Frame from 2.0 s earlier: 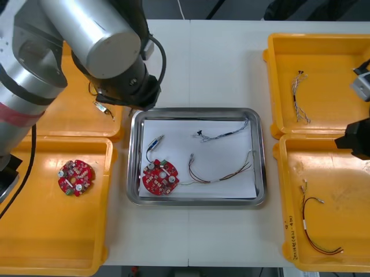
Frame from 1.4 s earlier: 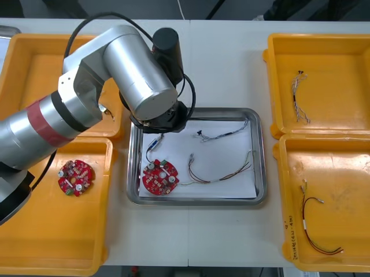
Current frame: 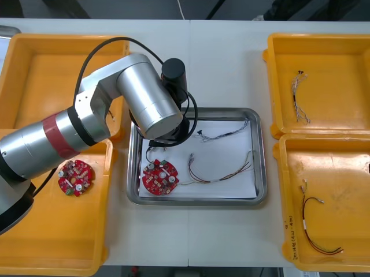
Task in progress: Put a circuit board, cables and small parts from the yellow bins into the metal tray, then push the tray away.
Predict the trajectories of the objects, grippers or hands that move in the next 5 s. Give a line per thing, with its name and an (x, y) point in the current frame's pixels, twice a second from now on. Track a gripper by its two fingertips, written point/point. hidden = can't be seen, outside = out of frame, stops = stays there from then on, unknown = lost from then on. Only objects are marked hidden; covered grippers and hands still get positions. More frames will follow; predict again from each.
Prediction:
robot's left gripper: (179, 137)/(161, 135) (169, 119)/(149, 119) (141, 96)/(119, 99) (109, 99)/(88, 99) (68, 110)/(47, 110) (32, 128)/(9, 129) (25, 147)/(2, 148) (15, 153)/outside stops
robot's right gripper: (369, 170)/outside (369, 169)/outside outside (359, 166)/outside (310, 155)/(329, 148) (261, 169)/(276, 155) (210, 189)/(220, 170) (198, 199)/(200, 178) (199, 216)/(198, 195) (198, 214)/(197, 194) (198, 211)/(198, 191)

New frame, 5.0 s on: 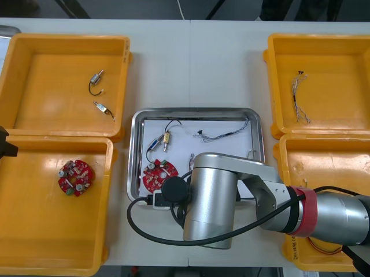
small motor with yellow label: (168, 135) (168, 133) (166, 118) (169, 99) (166, 85) (175, 64) (176, 52) (175, 47) (174, 43) (173, 39) (173, 38)
metal tray: (197, 156) (196, 154) (193, 139) (195, 118) (194, 100) (201, 80) (200, 67) (199, 62) (198, 58) (197, 54) (197, 53)
round red circuit board: (160, 177) (160, 174) (157, 158) (161, 136) (161, 121) (167, 98) (167, 84) (166, 78) (165, 74) (165, 71) (165, 70)
small motor with blue label: (153, 146) (153, 143) (151, 128) (155, 109) (153, 95) (162, 73) (164, 60) (163, 55) (162, 51) (160, 47) (160, 47)
white and black cable: (221, 133) (221, 132) (219, 118) (221, 99) (216, 82) (224, 64) (225, 54) (223, 48) (221, 44) (219, 40) hidden
multicoloured cable: (217, 173) (217, 171) (213, 156) (216, 134) (215, 115) hidden (219, 80) (217, 77) (216, 73) (214, 69) (214, 68)
robot's right gripper: (198, 211)/(198, 191) (196, 203)/(197, 197) (192, 186)/(192, 180) (195, 162)/(195, 157) (196, 142)/(196, 137) (202, 116)/(202, 112) (199, 104)/(199, 100) (197, 95)/(197, 91) (194, 90)/(195, 86) (194, 94)/(195, 77) (194, 105)/(196, 87)

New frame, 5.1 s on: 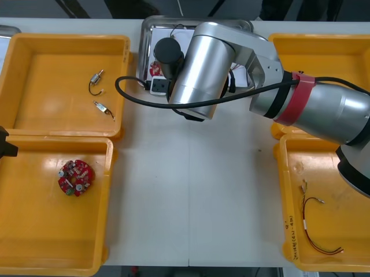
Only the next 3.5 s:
robot's right gripper: (194, 108)/(197, 89) (216, 126)/(223, 106) (250, 127)/(266, 113) (313, 137)/(333, 132) (363, 148)/outside (366, 157)/outside (369, 159)/outside (369, 159)/outside

